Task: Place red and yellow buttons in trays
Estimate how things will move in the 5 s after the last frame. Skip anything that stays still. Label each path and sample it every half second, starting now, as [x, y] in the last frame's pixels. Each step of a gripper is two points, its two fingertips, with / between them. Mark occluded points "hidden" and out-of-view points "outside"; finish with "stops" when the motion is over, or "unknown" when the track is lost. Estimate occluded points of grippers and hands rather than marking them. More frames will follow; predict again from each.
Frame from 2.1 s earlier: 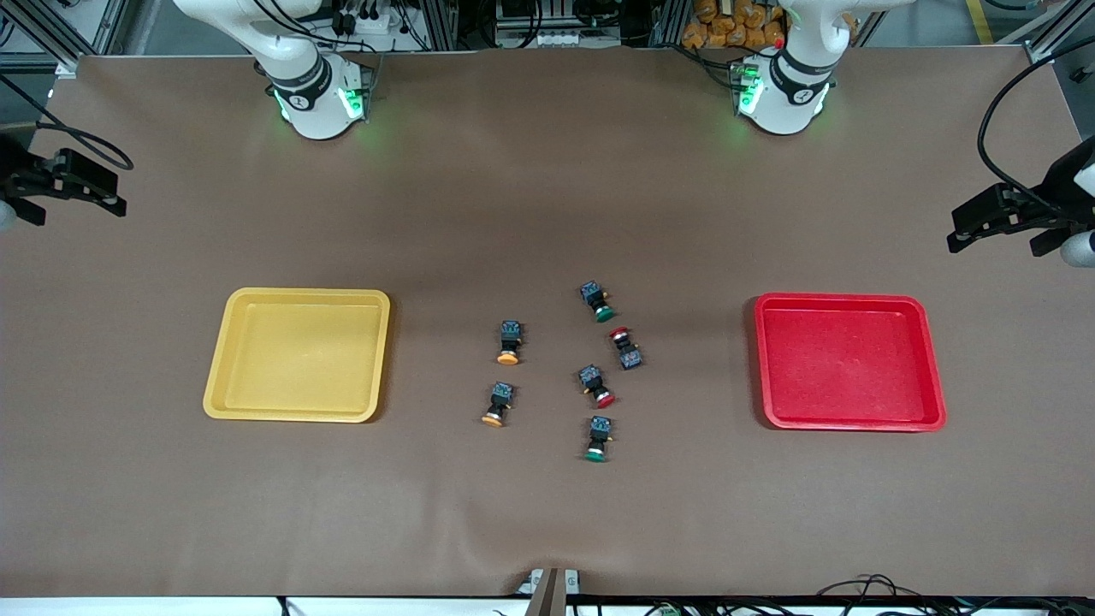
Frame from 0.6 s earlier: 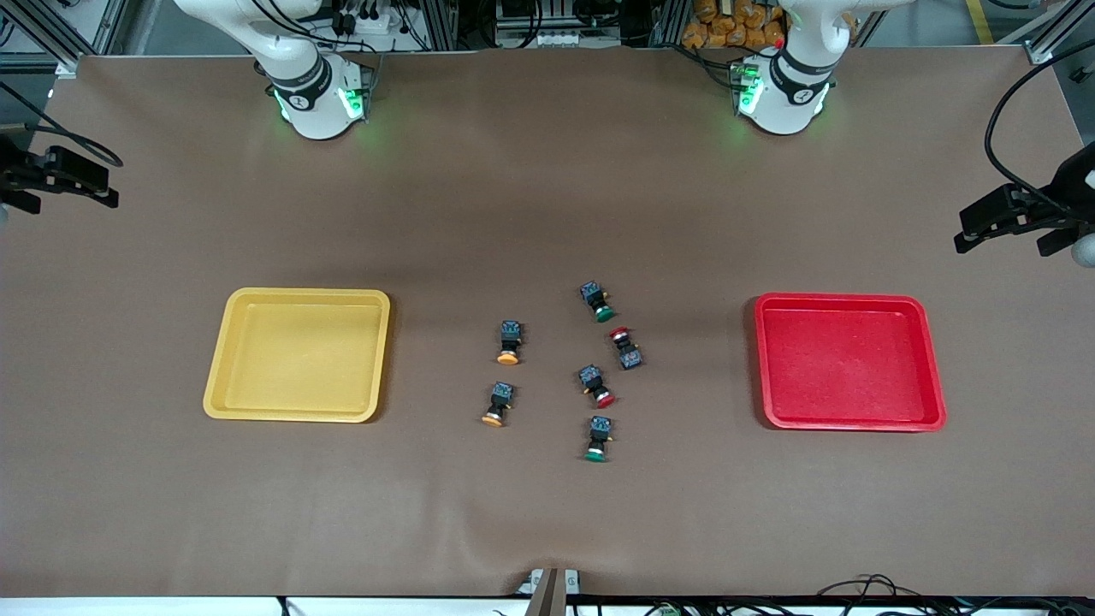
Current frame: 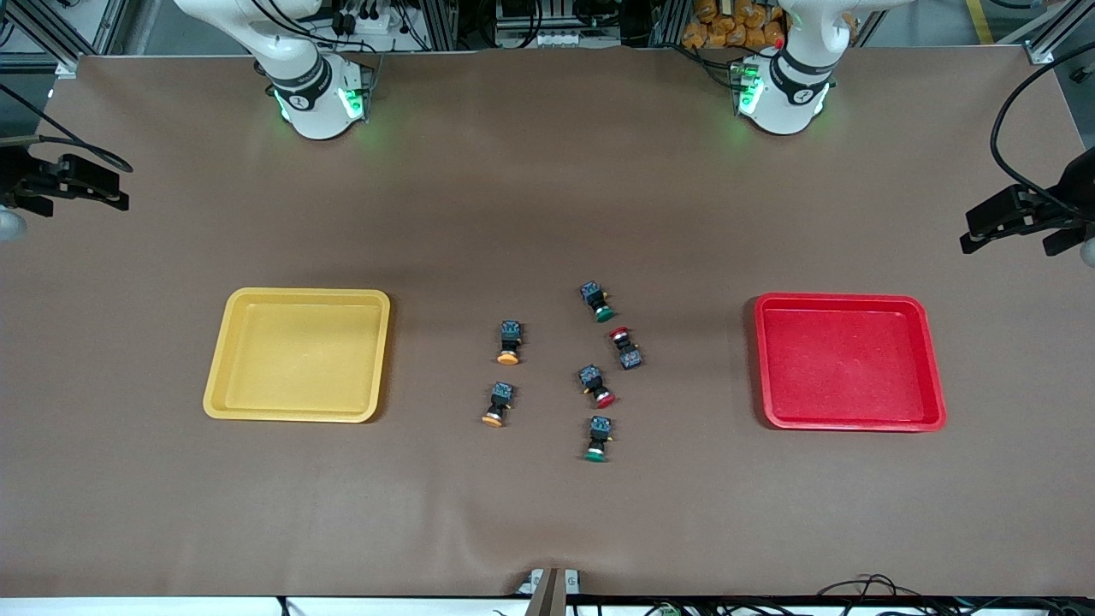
yellow push button: [510, 342] [510, 342] [510, 342] [510, 342] [510, 342] [510, 342] [510, 342] [510, 342] [480, 334] [432, 320] [383, 306]
robot's left gripper: [966, 249]/[1042, 250] [964, 248]/[1040, 250] [965, 249]/[1042, 250] [966, 249]/[1042, 250] [965, 249]/[1042, 250] [917, 257]/[988, 260] [812, 302]/[871, 298] [703, 330]/[760, 321] [631, 359]/[679, 346] [605, 362]/[649, 347] [607, 367]/[649, 353]
robot's right gripper: [55, 209]/[125, 203] [63, 217]/[131, 211] [73, 226]/[140, 220] [116, 235]/[183, 227] [251, 225]/[315, 219] [362, 257]/[420, 257] [450, 317]/[498, 323] [484, 332]/[527, 337] [499, 339]/[521, 342] [487, 339]/[508, 343] [398, 305]/[423, 310]

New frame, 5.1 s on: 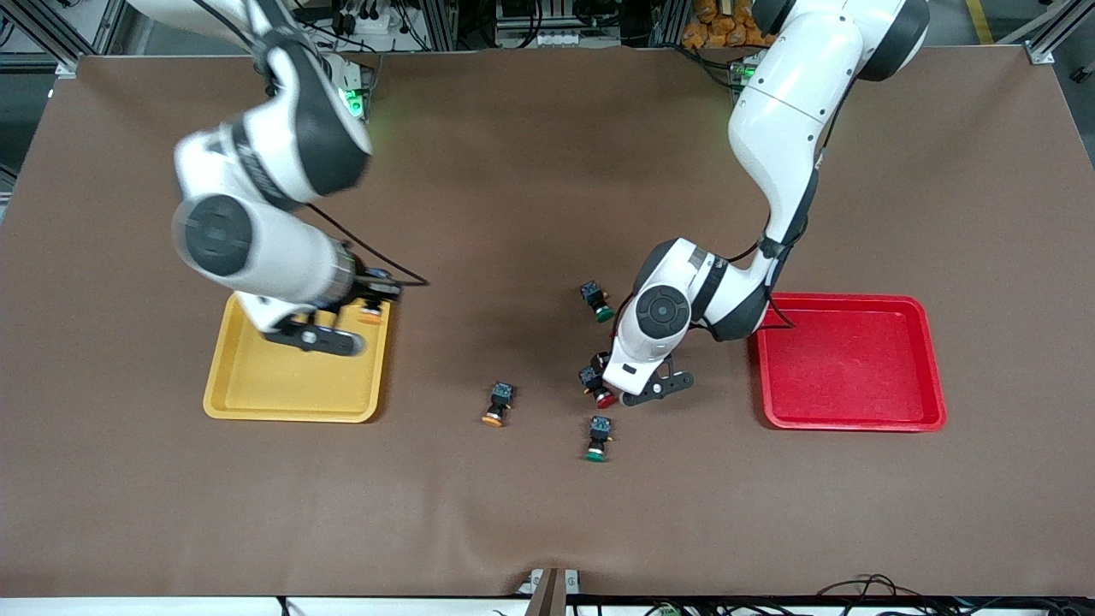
yellow push button: [371, 303] [234, 310] [211, 331] [249, 356] [263, 354] stops
red push button: hidden hidden hidden [747, 344] [869, 357] [913, 376] [907, 379] [898, 378] stops
robot's left gripper: [607, 367]/[649, 354] [618, 365]/[636, 360] [632, 366]/[652, 360] [745, 367]/[770, 364] [861, 374]/[886, 376] [903, 392]/[927, 396] [903, 392]/[924, 397] [881, 385]/[910, 392] [883, 389]/[931, 401] [872, 370]/[926, 380] [788, 350]/[843, 351]
robot's right gripper: [364, 290]/[389, 294] [190, 287]/[217, 290] [196, 333]/[219, 334] [243, 354]/[263, 354] [250, 350]/[277, 351] [218, 324]/[266, 323] [233, 296]/[289, 301] [356, 337]/[411, 350] [444, 377]/[492, 389] [468, 393]/[511, 403] [486, 398]/[505, 403]

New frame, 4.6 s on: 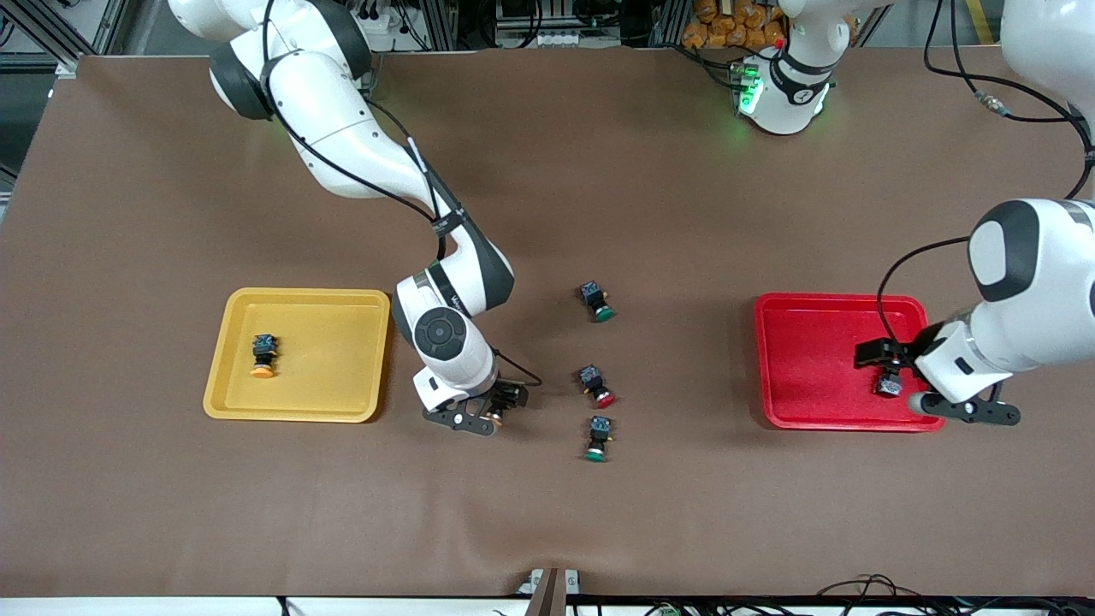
yellow push button: [498, 404] [498, 404] [455, 396] [334, 357] [313, 358] [316, 368] [320, 378] stops
robot's left gripper: [860, 365]/[914, 373] [765, 347]/[820, 344] [653, 328]/[705, 313] [602, 347]/[647, 328] [600, 355]/[644, 335] [592, 362]/[635, 343] [579, 378]/[619, 361] [578, 386]/[619, 372] [581, 387]/[616, 375] [594, 388]/[613, 381] [659, 379]/[683, 374]
robot's right gripper: [471, 392]/[512, 402] [487, 398]/[505, 403] [463, 388]/[483, 393] [325, 339]/[351, 340] [264, 367]/[288, 365] [287, 379]/[309, 378] [307, 377]/[326, 376] [301, 370]/[337, 368] [221, 320]/[275, 318] [101, 255]/[163, 251] [41, 234]/[109, 231]

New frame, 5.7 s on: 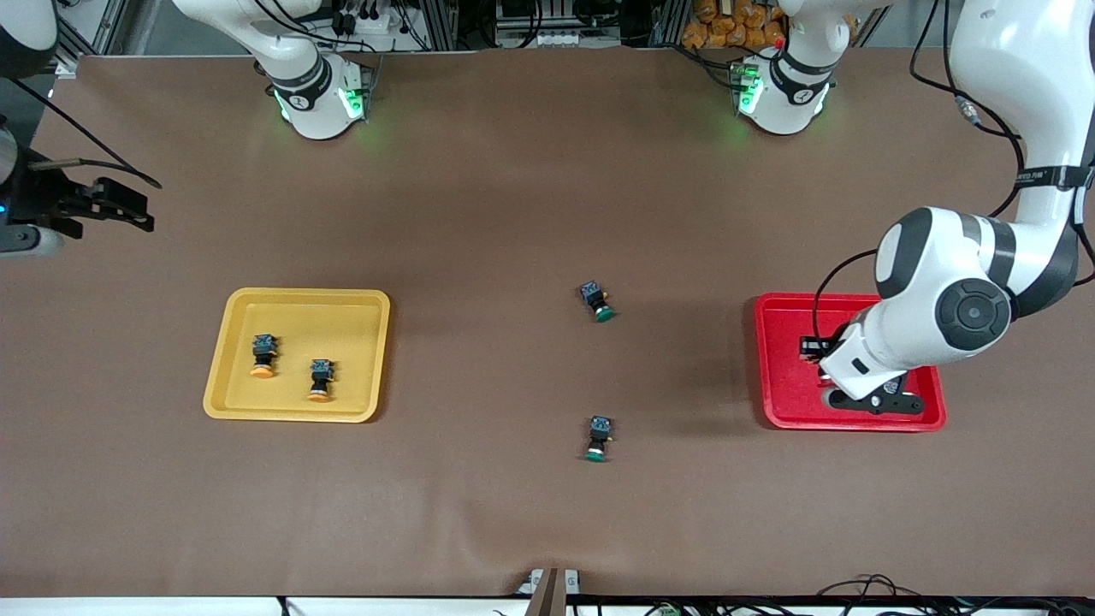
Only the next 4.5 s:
robot's left gripper: [809, 356]/[833, 358] [808, 353]/[829, 355] [805, 352]/[843, 357] [849, 351]/[904, 358] [881, 309]/[946, 318] [888, 267]/[960, 277] [885, 251]/[960, 257] [893, 229]/[970, 235] [885, 222]/[963, 229] [893, 226]/[971, 228]
robot's right gripper: [84, 232]/[150, 225] [60, 224]/[130, 217] [78, 213]/[144, 206] [96, 215]/[163, 205] stops

